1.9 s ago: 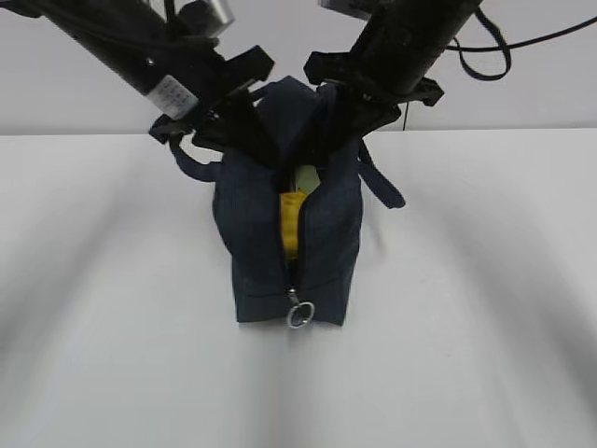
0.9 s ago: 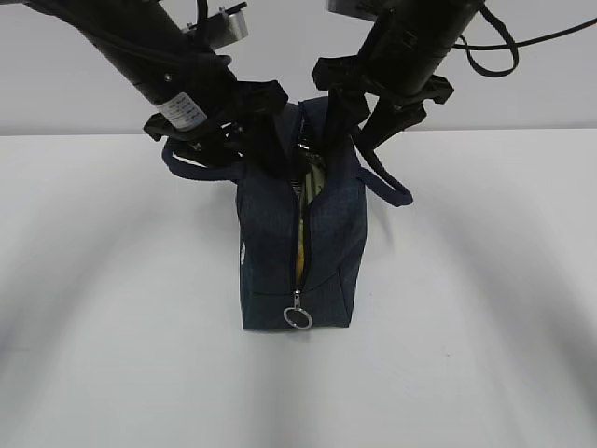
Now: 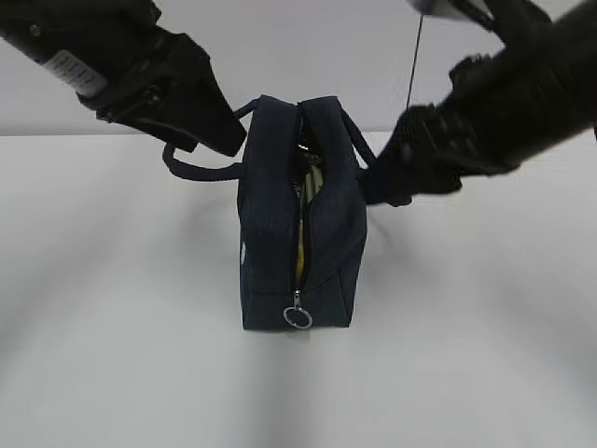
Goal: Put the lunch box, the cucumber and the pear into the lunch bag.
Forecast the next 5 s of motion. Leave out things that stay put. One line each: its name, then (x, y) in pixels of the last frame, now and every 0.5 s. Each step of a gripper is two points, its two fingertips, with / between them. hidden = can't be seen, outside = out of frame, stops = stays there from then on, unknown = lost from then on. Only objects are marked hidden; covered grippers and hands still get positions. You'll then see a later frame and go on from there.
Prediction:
robot's left gripper: (207, 143)/(241, 145) (188, 151)/(220, 158) (187, 158)/(218, 165) (185, 159)/(215, 166) stops
robot's right gripper: (363, 197)/(394, 183) (366, 376)/(380, 335) (332, 363)/(358, 346) (319, 388)/(330, 347) (296, 356)/(307, 319) (291, 352)/(301, 318) (293, 345)/(299, 324) (296, 324)/(296, 324) (313, 323)/(313, 322) (323, 306)/(323, 306) (310, 224)/(310, 224)

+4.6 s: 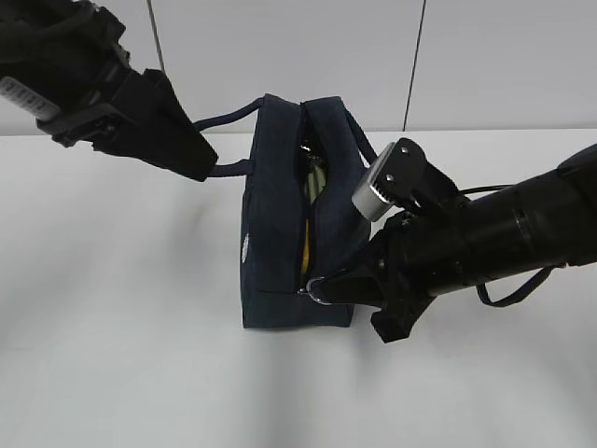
dark blue lunch bag: (304, 211) (303, 208) (306, 201) (305, 207) (306, 207) (306, 207) (304, 207) (304, 209) (303, 216) (301, 224) (301, 226)
robot's left gripper: (183, 160)/(212, 168) (183, 159)/(212, 169) (191, 142)/(221, 150) (258, 160)/(290, 145) (261, 178)/(293, 161) (257, 181)/(285, 167) (273, 176)/(274, 176) (273, 185)/(274, 184) (275, 202)/(275, 201) (272, 211)/(273, 211) (238, 241)/(281, 230)
robot's right gripper: (323, 298)/(323, 298) (307, 204)/(307, 204) (317, 119)/(317, 119) (308, 128)/(308, 128) (306, 128)/(306, 128) (305, 124)/(305, 124) (310, 115)/(310, 115) (310, 83)/(310, 83) (303, 80)/(303, 80) (294, 96)/(294, 96) (297, 96)/(297, 96)

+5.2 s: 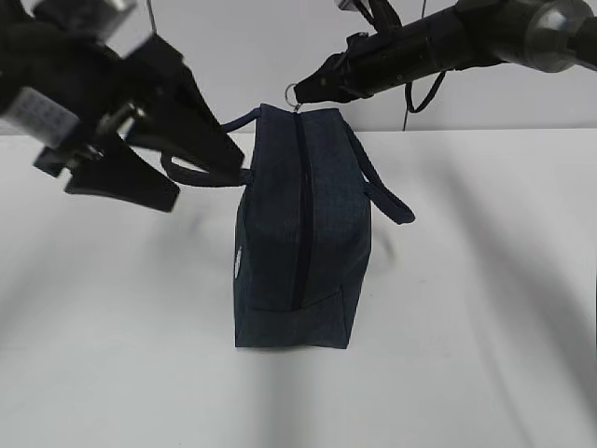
dark blue lunch bag: (301, 226) (301, 226) (301, 226) (299, 227) (302, 227) (301, 223) (294, 217) (286, 221) stops
robot's left gripper: (188, 198)/(235, 172) (214, 102)/(252, 71) (249, 111)/(282, 90) (260, 115)/(274, 106) (276, 110)/(277, 109) (283, 102)/(284, 102) (278, 87)/(279, 86) (243, 98)/(274, 85) (180, 95)/(218, 86) (109, 109)/(154, 108) (16, 175)/(69, 181)
robot's right gripper: (296, 97)/(296, 97) (295, 100)/(295, 100) (295, 101)/(295, 101) (295, 101)/(295, 101) (297, 106)/(297, 106) (303, 112)/(303, 112) (307, 125)/(307, 125) (295, 121)/(313, 113) (320, 68)/(344, 73) (376, 119)/(411, 124) (414, 115)/(459, 112)

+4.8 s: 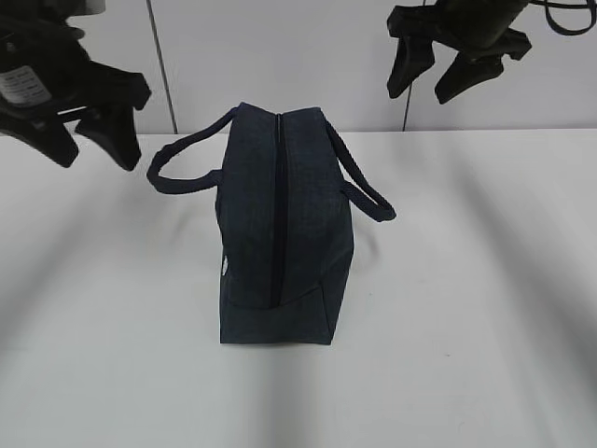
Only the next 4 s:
robot's left gripper: (77, 162)/(126, 164) outside outside outside stops
robot's right gripper: (392, 95)/(433, 97) (477, 172)/(530, 165) outside outside stops

